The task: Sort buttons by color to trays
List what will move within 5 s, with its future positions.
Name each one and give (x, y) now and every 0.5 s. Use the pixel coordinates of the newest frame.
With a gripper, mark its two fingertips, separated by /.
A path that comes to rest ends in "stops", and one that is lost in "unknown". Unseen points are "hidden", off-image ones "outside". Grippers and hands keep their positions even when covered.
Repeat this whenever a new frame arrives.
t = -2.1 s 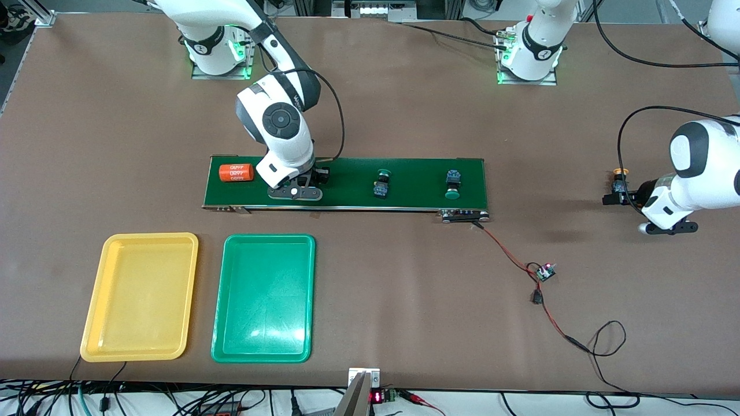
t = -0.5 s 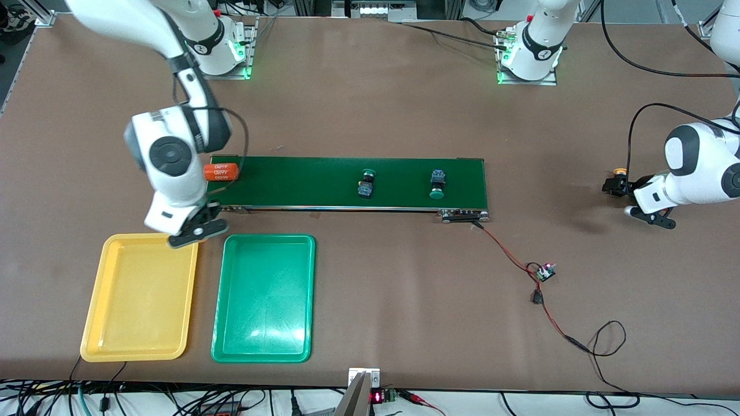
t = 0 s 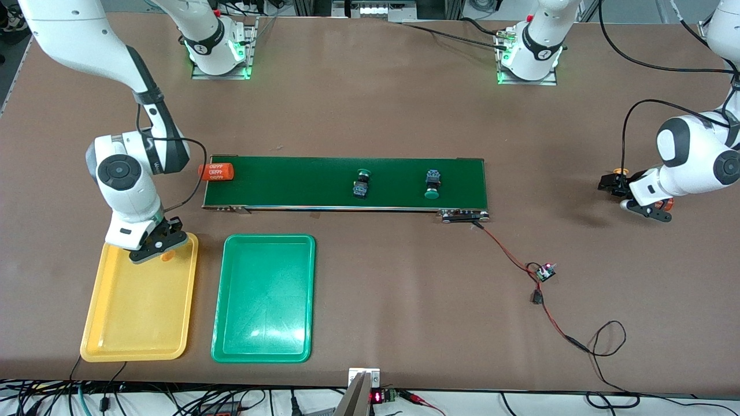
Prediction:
orange cylinder: (216, 172) (211, 171) (205, 171) (175, 183) stops
green push button: (362, 184) (356, 184) (351, 184) (346, 184) (341, 184) (337, 184) (331, 184) (326, 184) (321, 184) (316, 184) (312, 184)
green push button: (432, 184) (427, 184) (422, 184) (418, 184) (412, 184) (407, 184) (403, 184) (398, 184) (392, 184) (388, 184) (383, 184)
yellow push button: (620, 183) (620, 183) (620, 183) (620, 183) (624, 184) (611, 182) (571, 182) (519, 183) (484, 189) (478, 190) (473, 191)
robot's left gripper: (600, 187)/(626, 196) (606, 185)/(633, 194) (608, 184)/(631, 193) (611, 186)/(623, 191) (619, 190)/(631, 195) (605, 187)/(619, 192) (566, 189)/(580, 193) (515, 188)/(528, 191) (477, 196)/(490, 199) (467, 200)/(480, 203) (466, 198)/(479, 200)
robot's right gripper: (151, 251)/(166, 245) (147, 256)/(166, 247) (143, 257)/(171, 244) (161, 235)/(196, 224) (205, 206)/(240, 201) (250, 187)/(283, 187) (261, 180)/(293, 184) (279, 175)/(311, 178) (286, 174)/(317, 177) (289, 175)/(320, 178) (292, 179)/(323, 181)

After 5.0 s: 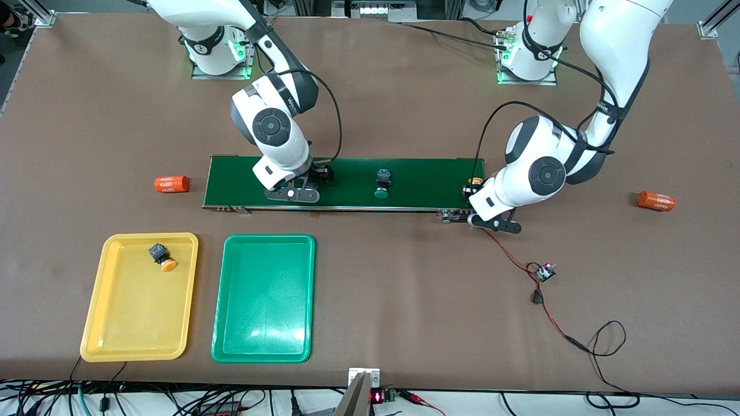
green push button: (312, 184) (306, 185) hidden hidden hidden hidden hidden (258, 255) stops
green push button: (383, 184) (378, 184) (373, 184) (369, 184) (365, 184) (361, 184) (357, 184) (352, 184) (347, 184) (342, 184) (338, 183)
yellow push button: (473, 191) (470, 192) (465, 192) (461, 192) (457, 192) (453, 192) (448, 192) (444, 192) (439, 192) (434, 192) (429, 192)
robot's left gripper: (466, 198)/(479, 200) (467, 193)/(498, 200) (555, 208)/(585, 206) (612, 204)/(641, 201) (640, 198)/(668, 209) (651, 191)/(665, 220) (657, 189)/(660, 219) (662, 188)/(661, 216) (663, 188)/(663, 216) (658, 185)/(658, 211) (658, 194)/(658, 209)
robot's right gripper: (292, 179)/(323, 181) (288, 182)/(318, 185) (290, 186)/(309, 188) (288, 189)/(302, 189) (267, 203)/(282, 200) (239, 235)/(254, 230) (242, 253)/(256, 247) (247, 262)/(262, 255) (240, 264)/(270, 251) (242, 237)/(275, 230) (254, 216)/(288, 214)

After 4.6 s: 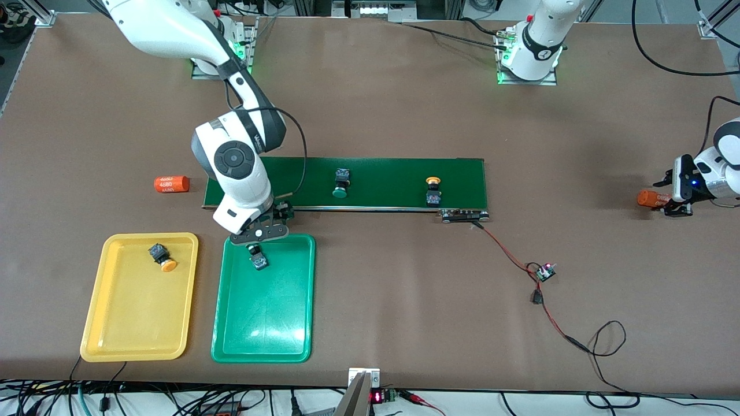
green push button: (341, 184) (336, 183) (332, 183) (327, 183) (322, 183) (317, 183) (313, 183) (308, 183) (303, 183) hidden hidden
yellow push button: (432, 192) (428, 192) (423, 192) (418, 192) (413, 191) (409, 191) (405, 191) (401, 191) (396, 191) (391, 191) (387, 191)
orange cylinder: (654, 200) (644, 199) (633, 199) (597, 199) (555, 196) (519, 191) (492, 188) (480, 186) (468, 184) (461, 184) (456, 186)
robot's left gripper: (656, 187)/(655, 210) (664, 195)/(665, 210) (647, 187)/(652, 203) (600, 191)/(601, 208) (555, 190)/(553, 207) (512, 188)/(508, 204) (487, 181)/(485, 197) (457, 172)/(455, 187) (461, 174)/(459, 189) (461, 177)/(459, 193) (468, 169)/(464, 199)
robot's right gripper: (248, 228)/(281, 222) (257, 211)/(290, 211) (269, 197)/(302, 200) (281, 189)/(313, 193) (287, 184)/(319, 188) (286, 175)/(318, 178) (285, 172)/(316, 175) (286, 174)/(317, 176) (287, 175)/(317, 178) (291, 179)/(310, 180) (288, 182)/(302, 183)

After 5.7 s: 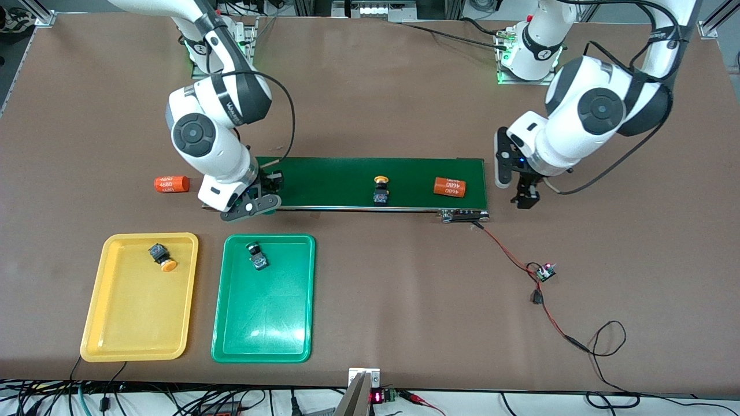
green push button: hidden (276, 238) (281, 249) (290, 262) stops
yellow push button: (380, 191) (376, 191) (371, 191) (367, 191) (362, 191) (358, 191) (354, 191) (349, 191) (344, 191) (340, 191) (335, 191)
orange cylinder: (450, 187) (445, 187) (440, 186) (436, 186) (431, 186) (427, 186) (423, 186) (417, 186) (412, 185) (408, 185) (404, 185)
robot's left gripper: (513, 167)/(514, 201) (561, 185)/(574, 220) (564, 194)/(594, 222) (577, 192)/(614, 203) (624, 182)/(665, 181) (623, 182)/(665, 182) (642, 181)/(686, 180) (649, 182)/(694, 181) stops
robot's right gripper: (260, 198)/(274, 193) (268, 228)/(283, 223) (276, 252)/(290, 246) (279, 262)/(295, 255) (270, 260)/(300, 248) (247, 215)/(282, 207) (209, 185)/(248, 180) (172, 149)/(213, 146) (173, 125)/(211, 121) (194, 126)/(231, 120) (215, 142)/(250, 135)

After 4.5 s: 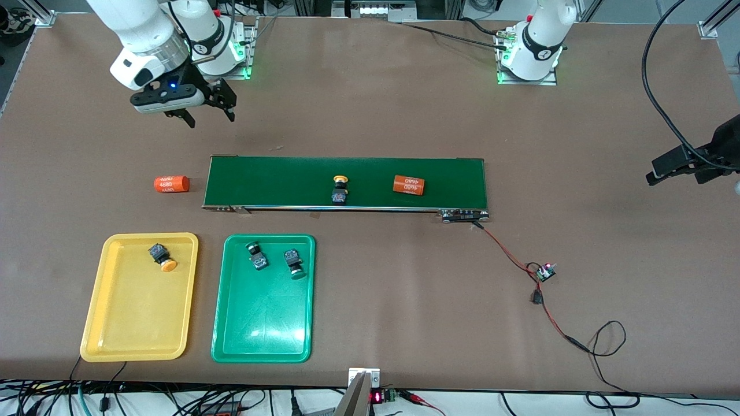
yellow push button: (340, 191) (335, 191) (330, 191) (325, 191) (320, 191) (316, 191) (311, 190) (307, 190) (302, 190) (296, 190) (291, 190)
orange cylinder: (408, 185) (404, 185) (400, 185) (395, 185) (390, 185) (385, 184) (379, 184) (375, 184) (370, 184) (365, 184) (360, 183)
robot's left gripper: (649, 181)/(694, 180) (648, 178)/(693, 177) (643, 160)/(688, 160) (640, 169)/(686, 170) (636, 192)/(682, 192) (624, 178)/(668, 178) (633, 144)/(680, 145) (631, 142)/(677, 143) (625, 139)/(671, 141) (631, 147)/(679, 149) (632, 156)/(679, 157)
robot's right gripper: (193, 125)/(230, 119) (214, 142)/(250, 135) (229, 149)/(263, 141) (234, 146)/(267, 141) (245, 141)/(278, 138) (246, 141)/(278, 139) (240, 141)/(273, 143) (247, 147)/(279, 150) (259, 166)/(291, 169) (268, 174)/(299, 177) (272, 178)/(303, 182)

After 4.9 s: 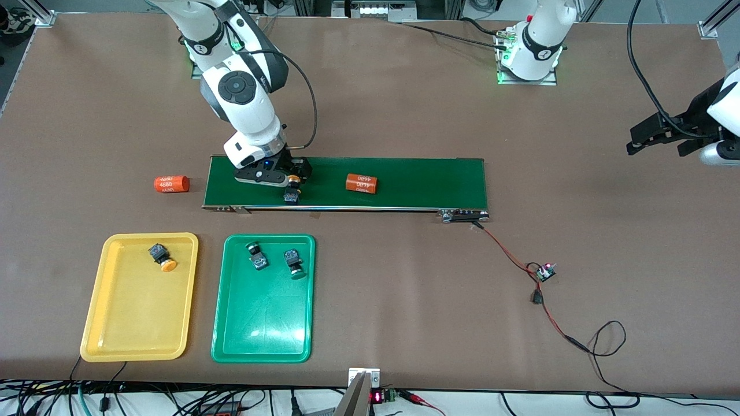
yellow push button: (293, 190) (287, 190) (282, 189) (277, 188) (275, 187) hidden (178, 212) (150, 230) (146, 236) (142, 242) (139, 257)
orange cylinder: (361, 184) (356, 183) (351, 183) (346, 183) (341, 183) (335, 183) (330, 183) (325, 183) (320, 183) (314, 183) (309, 183)
robot's left gripper: (630, 151)/(677, 152) (627, 150)/(673, 152) (626, 136)/(672, 138) (629, 135)/(675, 137) (631, 137)/(677, 138) (640, 138)/(686, 139) (642, 140)/(688, 140) (639, 140)/(684, 140) (635, 139)/(681, 140) (625, 141)/(672, 143) (629, 143)/(675, 145)
robot's right gripper: (272, 177)/(302, 181) (266, 184)/(296, 188) (265, 186)/(296, 190) (259, 193)/(287, 196) (266, 196)/(280, 197) (223, 202)/(238, 200) (165, 219)/(180, 215) (144, 238)/(159, 232) (145, 247)/(159, 240) (142, 252)/(155, 244) (133, 258)/(154, 245)

